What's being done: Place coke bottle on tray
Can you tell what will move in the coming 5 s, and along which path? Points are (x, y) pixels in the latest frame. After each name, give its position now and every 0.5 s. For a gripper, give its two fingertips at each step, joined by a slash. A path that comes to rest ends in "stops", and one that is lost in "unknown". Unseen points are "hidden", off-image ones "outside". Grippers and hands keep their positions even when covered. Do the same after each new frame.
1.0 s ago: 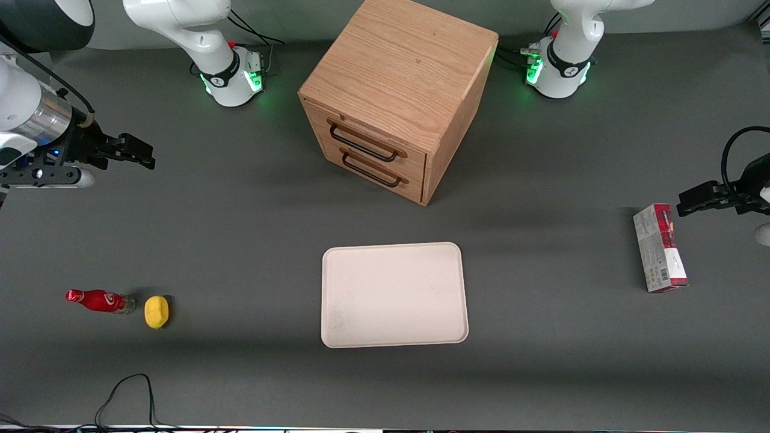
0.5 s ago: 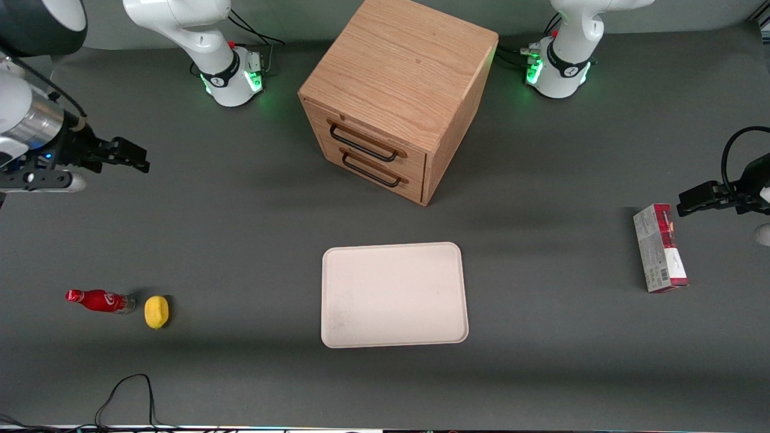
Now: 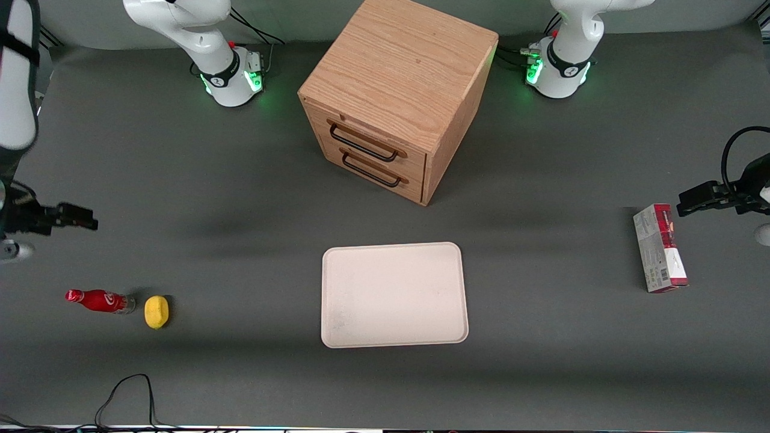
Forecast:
red coke bottle: (103, 301) (103, 301) (103, 301) (103, 301) (103, 301) (104, 300) (105, 288) (148, 271) (230, 247) (305, 269) (339, 298)
gripper: (53, 229)/(96, 224) (68, 274)/(107, 266) (45, 298)/(86, 285) (60, 309)/(97, 295) (60, 305)/(88, 296) (73, 304)/(85, 300) (75, 297)/(88, 293) (92, 264)/(106, 261) (200, 237)/(215, 236) (288, 264)/(303, 261) (320, 293)/(333, 290)

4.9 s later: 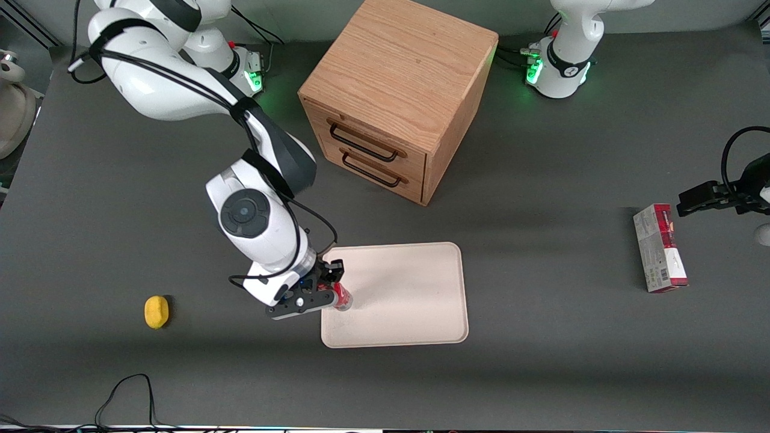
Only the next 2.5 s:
red coke bottle: (338, 295) (340, 310) (341, 314) stops
gripper: (318, 289)/(331, 286) (321, 304)/(334, 301) (315, 313)/(336, 308) (305, 317)/(343, 309) (251, 272)/(293, 267) (119, 207)/(160, 206)

